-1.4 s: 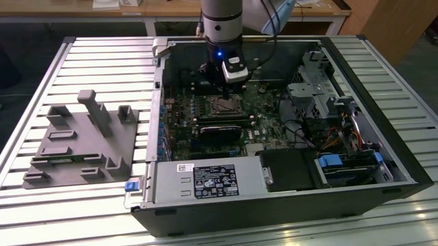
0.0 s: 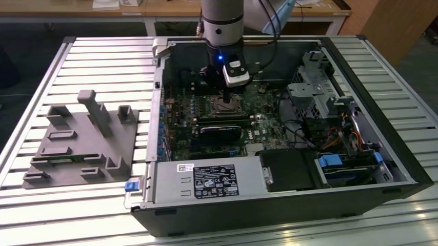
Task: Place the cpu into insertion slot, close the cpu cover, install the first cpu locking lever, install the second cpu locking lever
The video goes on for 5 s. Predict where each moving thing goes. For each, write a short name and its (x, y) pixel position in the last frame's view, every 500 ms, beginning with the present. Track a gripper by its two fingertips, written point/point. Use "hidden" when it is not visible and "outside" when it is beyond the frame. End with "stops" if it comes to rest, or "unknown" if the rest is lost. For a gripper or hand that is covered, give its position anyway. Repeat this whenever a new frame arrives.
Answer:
gripper: (228, 105)/(227, 105) (228, 107)/(228, 107) (228, 107)/(228, 107) (228, 106)/(228, 106) (229, 108)/(229, 108) (229, 110)/(229, 110) (230, 112)/(230, 112) (230, 112)/(230, 112) (229, 113)/(229, 113) (227, 114)/(227, 114) (225, 116)/(225, 116)

